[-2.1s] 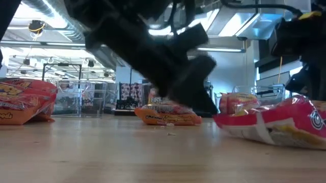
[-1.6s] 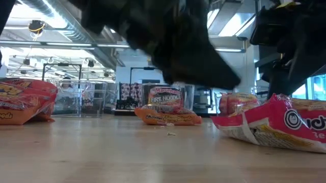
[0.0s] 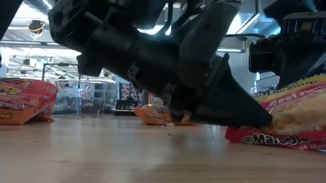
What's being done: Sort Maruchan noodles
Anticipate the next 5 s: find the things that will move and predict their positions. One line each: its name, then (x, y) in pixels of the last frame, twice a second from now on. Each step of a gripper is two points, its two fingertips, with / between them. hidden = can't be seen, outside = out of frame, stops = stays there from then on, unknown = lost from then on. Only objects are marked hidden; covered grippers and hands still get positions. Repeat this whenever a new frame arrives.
red and yellow beef ramen packet: (289, 114) (289, 110) (289, 108) (289, 110) (281, 106) (261, 70) (252, 65) (254, 92) (252, 98) (251, 104) (251, 106)
robot's left gripper: (255, 132)/(264, 130) (252, 135)/(261, 133) (255, 129)/(264, 127) (254, 127)/(263, 125) (252, 94)/(259, 88) (224, 82)/(228, 76) (226, 79)/(231, 74) (226, 79)/(230, 74) (226, 79)/(230, 74) (227, 78)/(231, 73) (217, 82)/(221, 77)
robot's right gripper: (280, 92)/(276, 118) (290, 68)/(294, 108) (282, 87)/(296, 125) (282, 101)/(288, 129) (281, 105)/(280, 110) (254, 64)/(253, 67) (238, 52)/(237, 51) (246, 90)/(246, 89) (246, 106)/(244, 105) (244, 99)/(240, 93) (242, 81)/(239, 77)

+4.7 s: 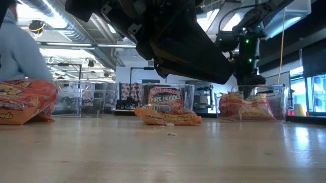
robot's left gripper: (227, 78)/(231, 73) (189, 64)/(191, 61) (102, 60)/(101, 58) (17, 50)/(9, 41) (89, 63)/(86, 52) outside outside outside outside outside (107, 62)/(107, 62)
robot's right gripper: (243, 98)/(239, 92) (225, 63)/(225, 63) (203, 41)/(198, 51) (188, 56)/(183, 65) (183, 67)/(178, 74) (183, 67)/(178, 74) (182, 67)/(178, 74) (182, 67)/(178, 74) (181, 67)/(178, 74) (181, 67)/(178, 74) (183, 73)/(182, 83)

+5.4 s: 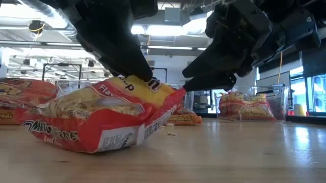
red and yellow beef ramen packet: (102, 113) (103, 115) (111, 108) (128, 97) (144, 100) (156, 106) (164, 104) (191, 77) (231, 54) (249, 62) (254, 89)
robot's left gripper: (150, 83)/(148, 78) (89, 46)/(76, 29) (79, 119)/(67, 117) (88, 120)/(80, 120) (121, 112)/(121, 111) (135, 107)/(137, 105) (135, 98)/(136, 96) (115, 67)/(113, 61) (117, 67)/(115, 62) (118, 66)/(116, 61) (120, 65)/(117, 59)
robot's right gripper: (183, 75)/(184, 88) (163, 56)/(170, 90) (131, 76)/(148, 113) (127, 67)/(145, 108) (129, 73)/(148, 112) (134, 87)/(148, 112) (142, 98)/(143, 101) (176, 73)/(176, 74) (224, 44)/(223, 44) (241, 60)/(240, 60) (246, 91)/(245, 91)

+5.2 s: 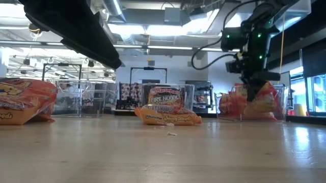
orange and red Saucy Noods packet: (168, 115) (168, 115) (168, 115) (168, 115) (168, 116) (182, 118) (186, 119) (190, 116) (191, 111) (193, 105) (186, 91)
robot's left gripper: (120, 65)/(117, 59) (121, 65)/(118, 59) (134, 70)/(134, 67) (152, 84)/(157, 84) (155, 110)/(160, 112) (152, 111)/(156, 112) (159, 91)/(164, 90) (160, 123)/(166, 126) (169, 120)/(175, 122) (168, 99)/(172, 98) (151, 39)/(153, 32)
robot's right gripper: (248, 100)/(247, 100) (249, 96)/(246, 92) (238, 73)/(237, 73) (198, 72)/(198, 76) (184, 105)/(186, 105) (208, 107)/(202, 111) (201, 75)/(202, 92) (193, 106)/(198, 126) (185, 92)/(190, 120) (186, 104)/(186, 113) (182, 92)/(180, 100)

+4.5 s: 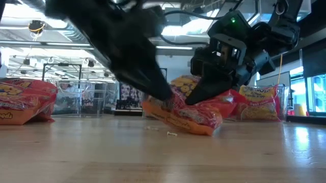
orange and red Saucy Noods packet: (193, 105) (186, 91) (173, 68) (168, 63) (165, 59) (166, 46) (176, 21) (183, 6) (187, 3) (189, 15) (187, 41)
robot's left gripper: (168, 99)/(172, 98) (151, 39)/(153, 32) (159, 51)/(167, 31) (159, 73)/(167, 50) (161, 66)/(164, 54) (163, 60)/(166, 50) (176, 29)/(181, 17) (186, 9)/outside (188, 0)/outside outside (163, 5)/outside
robot's right gripper: (186, 104)/(186, 113) (182, 92)/(180, 100) (169, 69)/(166, 76) (160, 56)/(157, 64) (180, 40)/(170, 59) (249, 74)/(234, 83) (238, 23)/(225, 43) outside/(205, 18) outside/(184, 11) (188, 4)/(187, 9) (189, 63)/(188, 66)

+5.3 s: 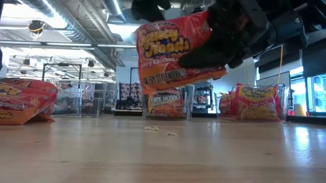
orange and red Saucy Noods packet: (180, 52) (178, 48) (176, 41) (137, 21) (90, 44) (95, 64) (96, 88) (94, 100) stops
robot's left gripper: (166, 25)/(168, 8) (168, 46)/(171, 33) (168, 56)/(170, 49) (136, 34)/(135, 28) (84, 52)/(81, 50) (90, 63)/(90, 63) (94, 92)/(93, 92) (97, 101)/(95, 103) (96, 96)/(95, 98) (100, 90)/(99, 92) (100, 90)/(101, 92)
robot's right gripper: (179, 65)/(179, 68) (175, 61)/(175, 64) (173, 50)/(172, 56) (223, 1)/(205, 31) (194, 42)/(194, 50) (181, 68)/(180, 74) (174, 88)/(175, 93) (173, 84)/(174, 91) (171, 80)/(172, 87) stops

